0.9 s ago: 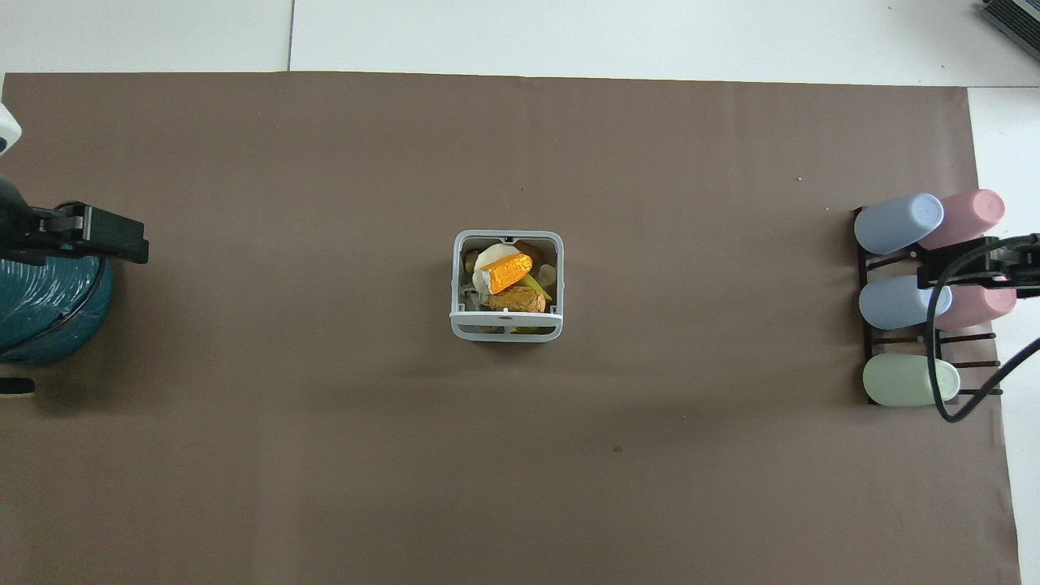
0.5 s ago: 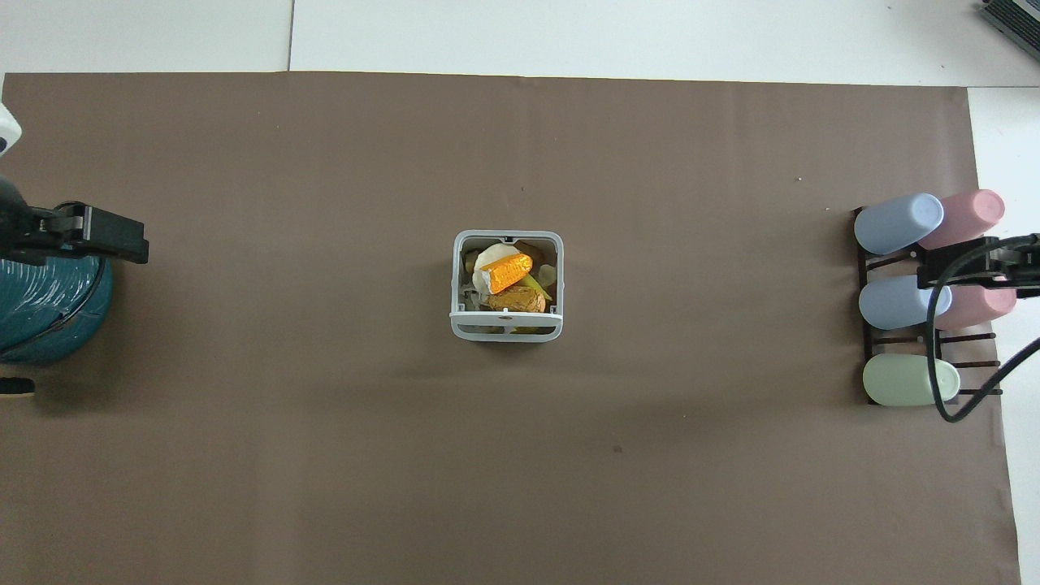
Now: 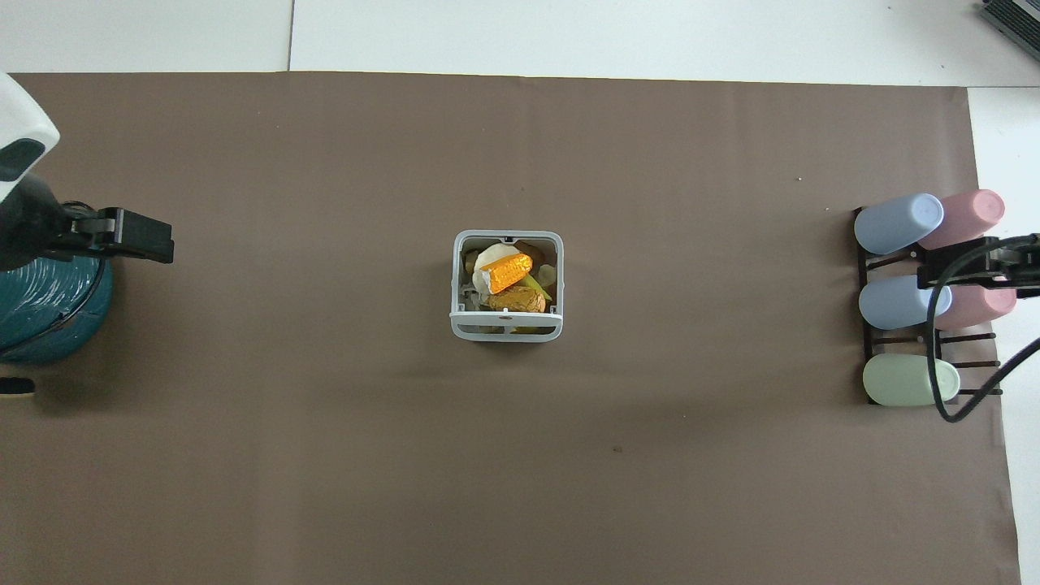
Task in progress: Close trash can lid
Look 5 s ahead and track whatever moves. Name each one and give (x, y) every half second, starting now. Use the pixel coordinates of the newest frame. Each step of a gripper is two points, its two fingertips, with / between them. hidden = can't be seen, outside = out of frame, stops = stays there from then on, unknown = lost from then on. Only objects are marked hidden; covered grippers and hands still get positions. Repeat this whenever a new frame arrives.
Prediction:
white trash can lid: (507, 323) (507, 323) (507, 323) (507, 321) (507, 307) (507, 290) stops
robot's left gripper: (161, 247)/(65, 247) (280, 282)/(264, 281) (398, 335)/(397, 335) (492, 343)/(491, 343) (496, 285)/(495, 284) (495, 258)/(494, 258) (502, 253)/(501, 253) (502, 255)/(501, 255) (438, 277)/(437, 277) (297, 274)/(250, 268) (201, 246)/(114, 237)

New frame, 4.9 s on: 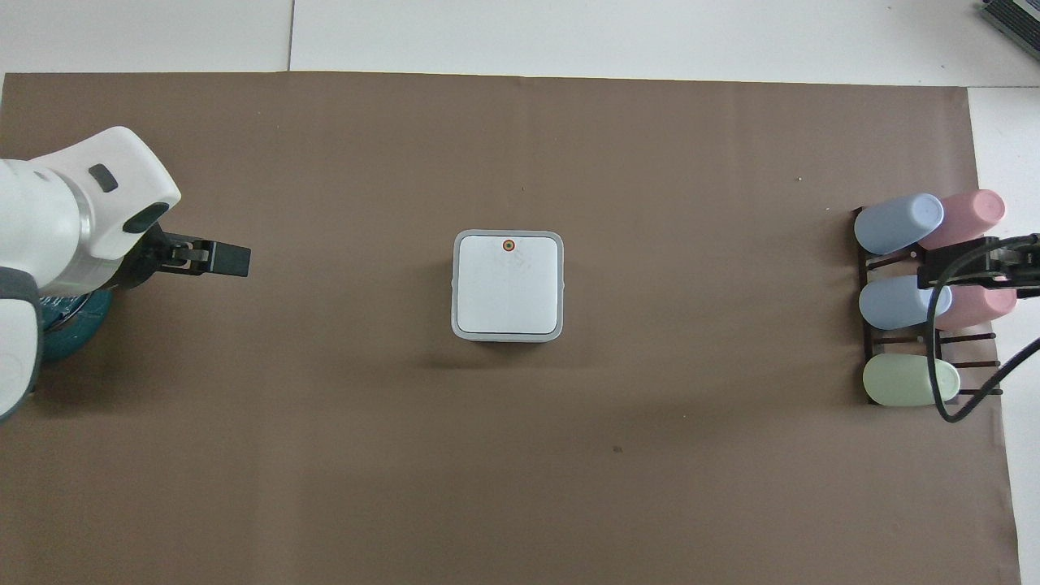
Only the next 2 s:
robot's left gripper: (233, 258)/(150, 249) (137, 224)/(42, 221) (105, 251)/(9, 252) stops

